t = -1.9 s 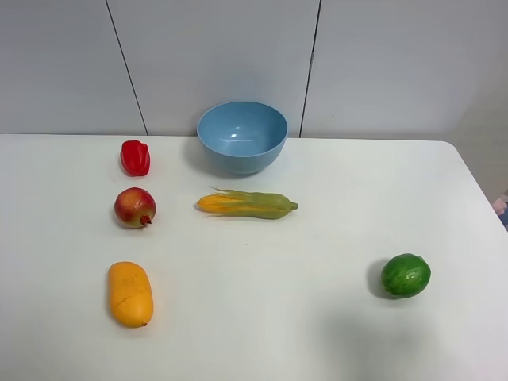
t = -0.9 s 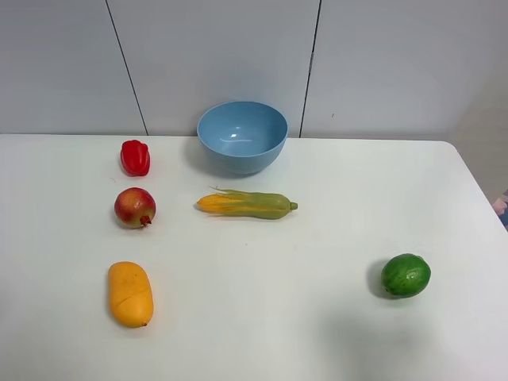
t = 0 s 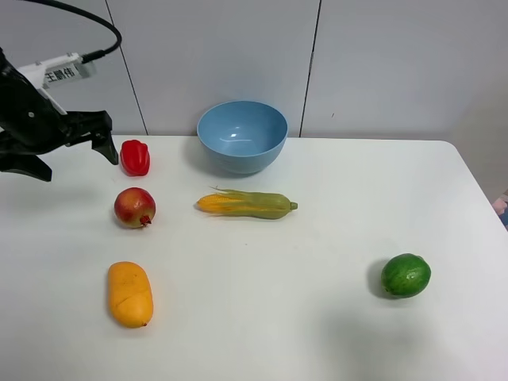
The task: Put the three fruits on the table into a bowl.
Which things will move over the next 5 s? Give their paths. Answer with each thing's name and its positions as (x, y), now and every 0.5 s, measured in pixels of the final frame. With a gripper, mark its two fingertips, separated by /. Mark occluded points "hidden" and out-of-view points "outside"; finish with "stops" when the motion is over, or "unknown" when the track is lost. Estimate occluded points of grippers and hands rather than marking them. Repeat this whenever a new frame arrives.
red pomegranate: (135, 208) (135, 208) (135, 208) (135, 208) (135, 209) (158, 182) (197, 136) (234, 94) (234, 128) (237, 141) (241, 143)
left gripper: (49, 180)/(116, 164) (99, 197)/(159, 181) (101, 206)/(159, 193) (109, 213)/(164, 201) (114, 217)/(160, 209) (144, 191)/(180, 183) (191, 146)/(216, 134) (237, 103)/(251, 88) (232, 114)/(254, 92) (159, 112)/(218, 109) (107, 209)/(173, 196)

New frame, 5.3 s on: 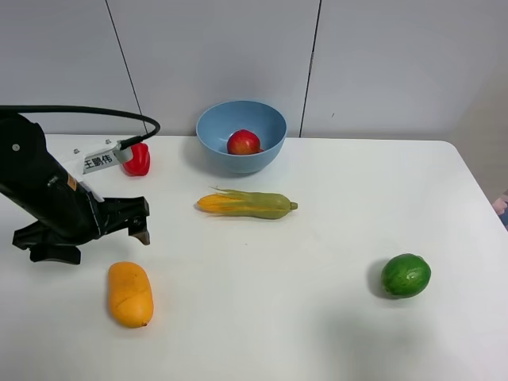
red pomegranate: (244, 144) (231, 147) (236, 148) (237, 147) (237, 147) (238, 147) (237, 147) (237, 148) (233, 148) stops
orange mango: (131, 294) (131, 294) (131, 294) (131, 294) (125, 297) (150, 250) (200, 167) (250, 83) (255, 112) (252, 141) (252, 141)
left gripper: (79, 264)/(148, 244) (75, 291)/(145, 270) (84, 298)/(152, 278) (90, 309)/(158, 292) (96, 318)/(151, 305) (135, 269)/(174, 258) (194, 184)/(218, 170) (252, 99)/(263, 83) (257, 107)/(271, 85) (198, 86)/(233, 75) (61, 42)/(116, 59)

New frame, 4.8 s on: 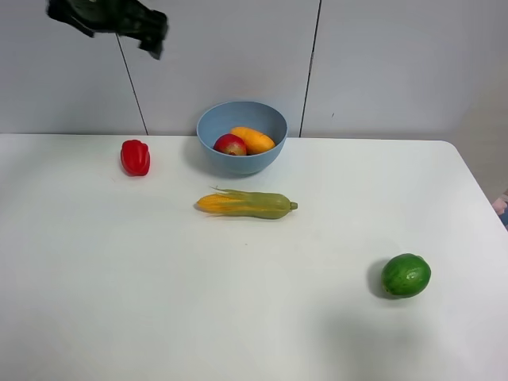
left gripper: (92, 36)/(158, 59) (0, 52)/(33, 59) outside outside outside outside outside outside outside outside outside
right gripper: outside outside outside outside outside outside outside outside outside (428, 237)/(500, 289) (413, 243)/(482, 291)

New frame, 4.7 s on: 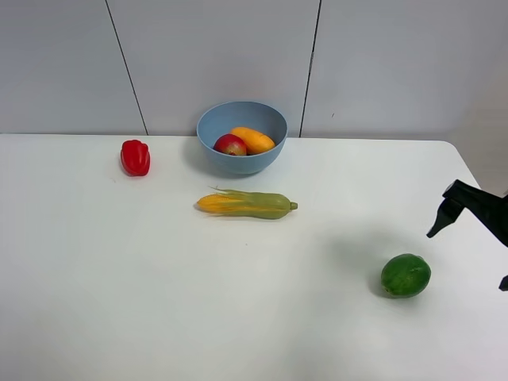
green lime: (406, 275) (406, 275) (406, 275) (401, 267) (396, 256) (369, 210) (279, 105) (232, 117) (218, 127) stops
right gripper: (428, 237)/(500, 289) (404, 246)/(472, 293) (381, 256)/(443, 297) (372, 255)/(428, 287) (367, 250)/(416, 273) (344, 214)/(378, 218) (263, 118)/(265, 93) (224, 123)/(229, 99) (238, 119)/(268, 101) (318, 121)/(385, 118) (421, 136)/(500, 142)

